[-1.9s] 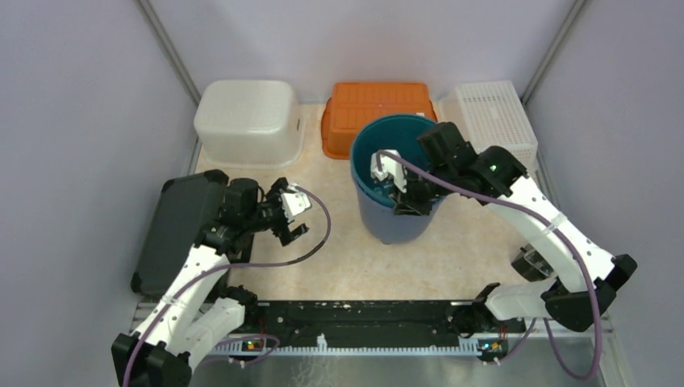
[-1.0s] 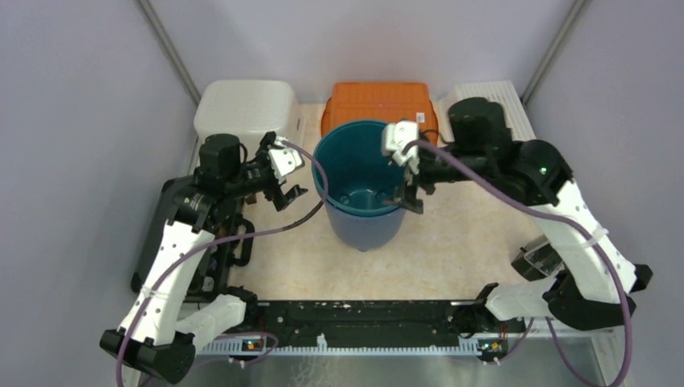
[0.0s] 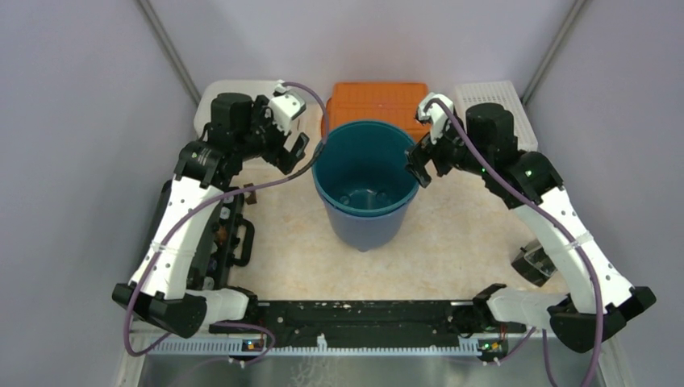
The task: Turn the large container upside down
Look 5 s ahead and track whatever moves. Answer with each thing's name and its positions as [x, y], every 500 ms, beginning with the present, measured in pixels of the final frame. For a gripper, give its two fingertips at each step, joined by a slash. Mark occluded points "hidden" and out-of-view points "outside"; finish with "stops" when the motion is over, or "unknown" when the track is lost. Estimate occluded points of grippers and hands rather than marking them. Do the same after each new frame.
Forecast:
robot's left gripper: [278, 130]/[303, 154] [277, 133]/[302, 158] [278, 134]/[303, 159] [277, 131]/[302, 157] [288, 120]/[312, 148] [296, 123]/[319, 151] [306, 155]/[312, 197] [318, 169]/[314, 211] [327, 180]/[320, 214] [330, 192]/[324, 214] [334, 212]/[334, 212]
robot's right gripper: [405, 165]/[430, 139] [402, 169]/[424, 144] [399, 171]/[421, 145] [399, 170]/[420, 145] [402, 158]/[418, 142] [407, 145]/[410, 141] [399, 143]/[405, 138] [396, 145]/[402, 140] [396, 143]/[399, 139] [395, 142]/[398, 140] [387, 135]/[389, 132]

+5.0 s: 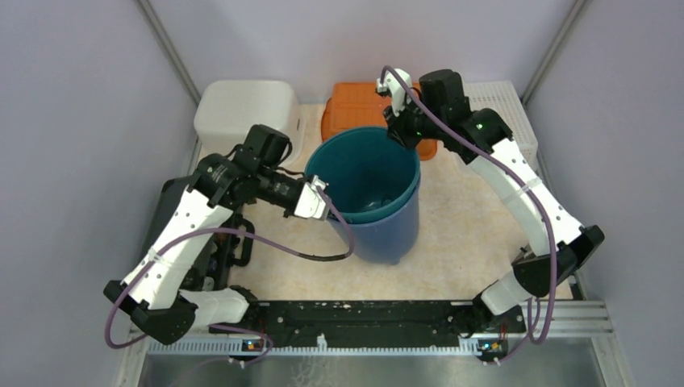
teal bucket: [367, 188] [361, 185] [354, 175] [347, 165] [333, 151] [323, 141] [325, 139] [327, 137] [331, 133] [336, 122] [345, 93]
blue bucket: [372, 203] [368, 205] [361, 202] [354, 199] [346, 190] [342, 182] [343, 180] [341, 176] [340, 167] stops
robot's left gripper: [334, 211]/[334, 211] [331, 204]/[331, 204] [320, 199]/[320, 199] [313, 190]/[313, 190] [310, 180]/[310, 180] [312, 173]/[312, 173] [317, 171]/[317, 171] [317, 171]/[317, 171] [321, 176]/[320, 183] [309, 128]/[313, 175] [284, 109]/[297, 160]
robot's right gripper: [387, 134]/[389, 132] [382, 132]/[384, 130] [373, 125]/[375, 122] [370, 109]/[372, 107] [381, 115]/[383, 111] [389, 149]/[397, 113] [372, 166]/[367, 127] [348, 179]/[340, 156] [347, 182]/[347, 180] [347, 179]/[347, 177] [343, 154]/[343, 152]

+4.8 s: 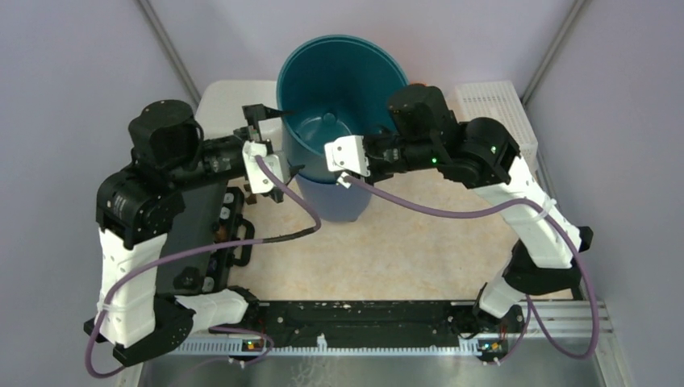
teal bucket: [340, 107] [357, 64] [475, 36] [508, 56] [485, 104] [462, 121] [440, 126] [404, 145] [410, 152] [410, 182] [418, 195]
blue bucket: [337, 166] [332, 166] [336, 163] [337, 163] [337, 163] [337, 163] [333, 163] [297, 182] [279, 193] [274, 195] [273, 195]
robot's left gripper: [292, 113]/[303, 163] [284, 112]/[296, 165] [306, 126]/[311, 175] [329, 140]/[330, 182] [340, 176]/[333, 214] [333, 189]/[326, 223] [331, 183]/[325, 219] [337, 166]/[333, 206] [346, 136]/[354, 174] [358, 132]/[372, 164] [365, 141]/[381, 168]
robot's right gripper: [344, 164]/[344, 161] [354, 128]/[354, 126] [449, 70]/[451, 68] [471, 96]/[473, 94] [450, 141]/[452, 140] [436, 146]/[437, 145] [415, 144]/[416, 143] [393, 150]/[395, 150] [399, 151]/[400, 150] [422, 166]/[423, 166] [447, 171]/[450, 172]

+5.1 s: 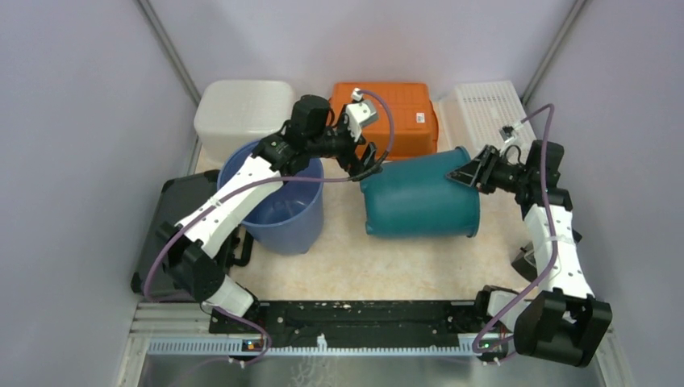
teal bucket: [422, 196] [422, 197] [422, 198] [424, 198] [427, 198] [432, 194] [439, 190] [441, 193] [442, 196] [441, 192] [439, 191]
robot's left gripper: [366, 143]/[382, 168] [362, 149]/[379, 172] [361, 152]/[379, 174] [361, 158]/[380, 178] [364, 156]/[381, 178] [367, 151]/[381, 177] [365, 162]/[379, 186] [368, 180]/[381, 200] [374, 184]/[384, 202] stops
robot's right gripper: [448, 174]/[453, 177] [460, 168]/[475, 170] [466, 171]/[478, 170] [472, 171]/[478, 170] [477, 169]/[479, 169] [475, 162]/[477, 161] [484, 156]/[486, 156] [483, 168]/[491, 166] [487, 177]/[493, 175] [485, 188]/[496, 184] [488, 191]/[495, 188]

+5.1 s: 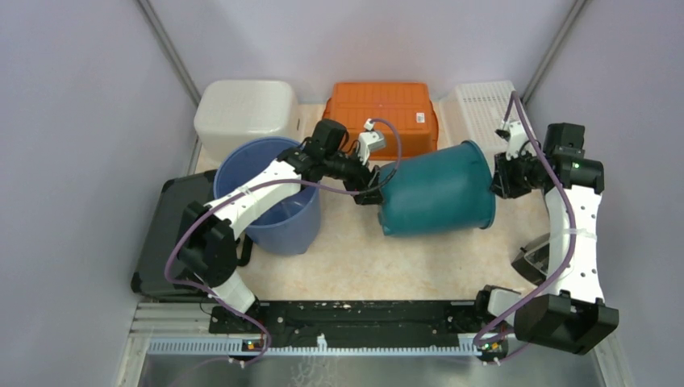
teal bucket: [438, 190] [433, 193] [439, 190] [444, 188] [449, 188] [449, 195] [450, 199] [450, 199] [448, 196] [449, 191] [454, 185]
robot's left gripper: [376, 184]/[386, 202] [372, 178]/[383, 200] [368, 165]/[379, 191] [365, 179]/[378, 200] [381, 180]/[390, 197] [381, 170]/[392, 187] [380, 170]/[393, 188] [383, 177]/[396, 194] [390, 178]/[399, 197] [382, 174]/[393, 197] [381, 174]/[393, 197]
robot's right gripper: [490, 189]/[494, 188] [485, 183]/[486, 183] [488, 177]/[488, 177] [499, 174]/[500, 174] [497, 172]/[503, 171] [502, 174]/[513, 172] [497, 188]/[503, 187] [502, 185]/[504, 184] [498, 175]/[500, 174] [499, 167]/[501, 167] [509, 165]/[511, 165]

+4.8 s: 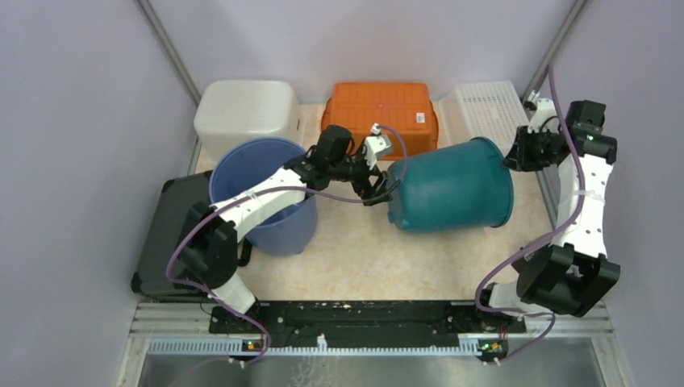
teal bucket: [451, 186] [459, 182] [468, 180] [470, 177] [475, 191] [473, 192] [472, 192] [472, 192] [476, 191] [485, 186] [494, 192]
robot's left gripper: [381, 175]/[392, 198] [387, 162]/[400, 185] [389, 164]/[402, 186] [390, 166]/[404, 187] [392, 169]/[405, 189] [396, 170]/[408, 190] [397, 143]/[407, 171] [334, 132]/[352, 168] [303, 164]/[319, 200] [313, 165]/[326, 201] [314, 165]/[326, 202]
robot's right gripper: [504, 165]/[506, 165] [518, 162]/[519, 162] [527, 161]/[529, 161] [522, 176]/[523, 176] [513, 191]/[513, 191] [516, 177]/[526, 177] [530, 130]/[567, 123] [438, 163]/[463, 136] [449, 187]/[472, 160] [460, 178]/[485, 152] [474, 192]/[499, 166]

